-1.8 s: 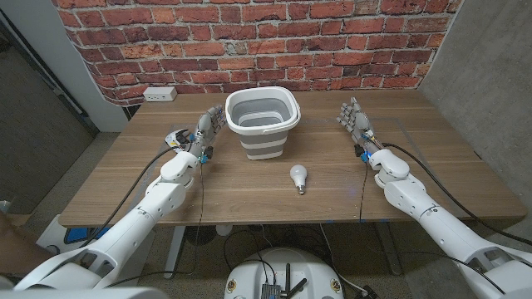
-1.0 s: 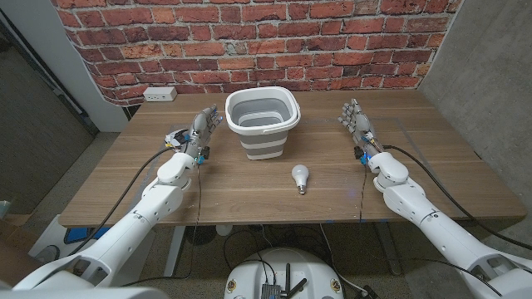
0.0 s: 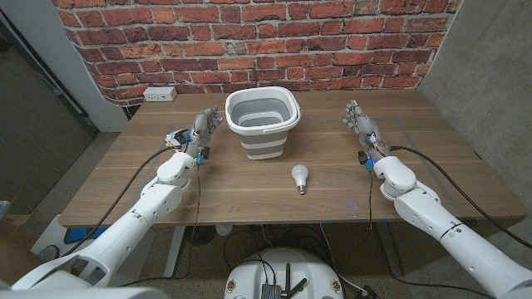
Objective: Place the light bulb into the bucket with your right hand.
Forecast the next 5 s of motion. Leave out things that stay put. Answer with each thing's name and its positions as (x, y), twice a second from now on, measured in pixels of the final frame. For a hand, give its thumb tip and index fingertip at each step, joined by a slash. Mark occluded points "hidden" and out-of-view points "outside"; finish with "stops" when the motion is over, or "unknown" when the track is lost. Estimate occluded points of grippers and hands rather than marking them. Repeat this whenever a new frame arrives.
right robot hand: (356, 110)/(353, 100) (352, 112)/(351, 104) (345, 112)/(349, 109) (336, 117)/(346, 113) (324, 125)/(338, 119) (314, 130)/(329, 123) (305, 138)/(322, 126) (301, 145)/(318, 131) (296, 153)/(314, 136) (288, 163)/(309, 147) (285, 169)/(308, 154)

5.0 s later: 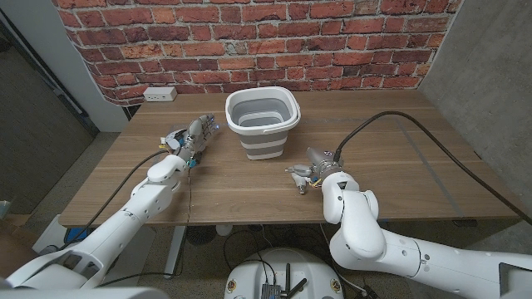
white light bulb: (300, 178) (300, 178) (300, 178) (299, 178) (299, 178) (299, 178) (299, 178) (300, 178) (302, 177) (305, 171) (310, 163)
right robot hand: (285, 169)/(308, 154) (283, 169)/(306, 154) (285, 174)/(307, 158) (289, 178)/(307, 163) (291, 179)/(306, 166) (292, 179)/(306, 167) (292, 179)/(306, 168) (294, 179)/(307, 167) (296, 178)/(309, 166) (298, 173)/(312, 160) (301, 165)/(317, 152)

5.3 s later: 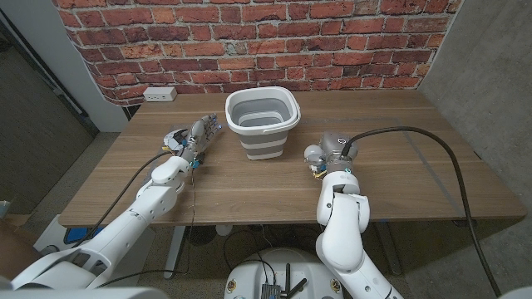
white light bulb: (313, 158) (319, 146) (322, 131) (320, 115) (310, 103) (300, 91) (288, 85) (274, 83) (266, 92) (258, 100) (256, 109)
right robot hand: (304, 160)/(321, 147) (309, 148)/(326, 135) (313, 133)/(330, 119) (311, 117)/(328, 103) (301, 105)/(318, 91) (292, 93)/(307, 78) (281, 87)/(294, 72) (269, 86)/(279, 71) (261, 94)/(271, 79) (253, 102)/(262, 87) (251, 112)/(259, 96)

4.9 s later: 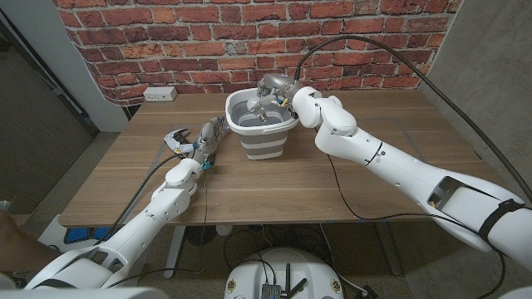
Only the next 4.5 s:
white light bulb: (256, 108) (256, 115) (257, 121) (256, 124) hidden hidden hidden hidden hidden hidden
right robot hand: (250, 110)/(258, 95) (252, 118)/(259, 103) (254, 124)/(260, 109) (255, 126)/(259, 110) (257, 127)/(257, 112) (258, 124)/(257, 108) (258, 120)/(258, 102) (259, 115)/(261, 96) (264, 105)/(268, 88) (273, 95)/(279, 81)

